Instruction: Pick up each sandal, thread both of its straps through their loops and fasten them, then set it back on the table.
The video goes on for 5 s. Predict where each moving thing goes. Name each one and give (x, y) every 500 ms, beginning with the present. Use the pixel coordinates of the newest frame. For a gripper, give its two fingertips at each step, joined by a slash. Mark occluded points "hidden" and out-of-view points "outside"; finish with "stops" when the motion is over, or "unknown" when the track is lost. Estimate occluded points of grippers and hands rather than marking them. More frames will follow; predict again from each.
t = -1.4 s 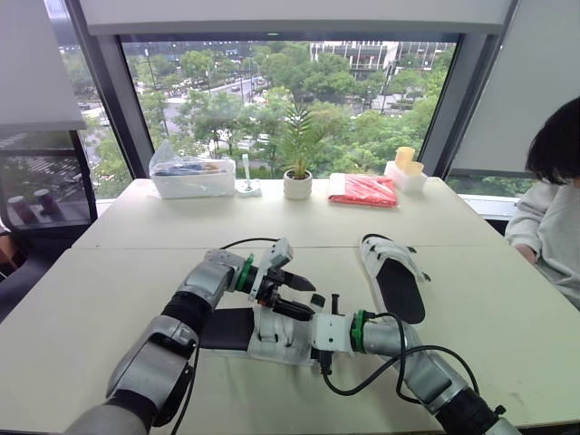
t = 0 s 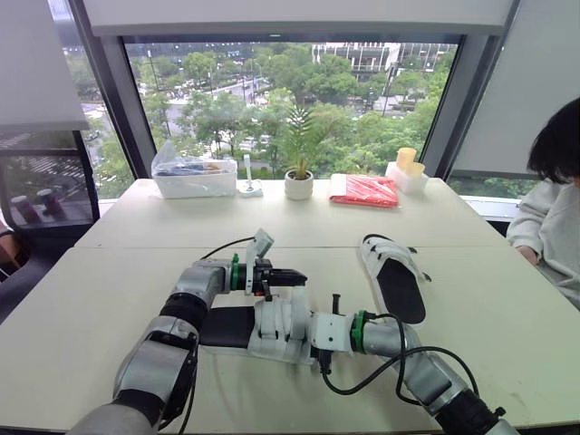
white sandal with black insole: (266, 332) (266, 332) (269, 330) (271, 329) (270, 326) (270, 326) (270, 326) (269, 280) (260, 261) (249, 263) (238, 270)
left gripper: (307, 278)/(304, 284) (289, 283)/(297, 296) (271, 277)/(282, 290) (253, 269)/(266, 281) (242, 304)/(246, 310) (285, 320)/(282, 324) (308, 310)/(304, 315) (293, 254)/(292, 260) (274, 228)/(276, 233) (262, 225)/(266, 231) (259, 246)/(267, 251)
right gripper: (292, 325)/(292, 331) (292, 326)/(292, 332) (300, 326)/(300, 331) (310, 325)/(310, 331) (355, 314)/(355, 317) (359, 313)/(359, 316) (358, 314)/(358, 317) (352, 310)/(352, 314) (342, 303)/(342, 307) (339, 298)/(339, 302) (351, 292)/(351, 297)

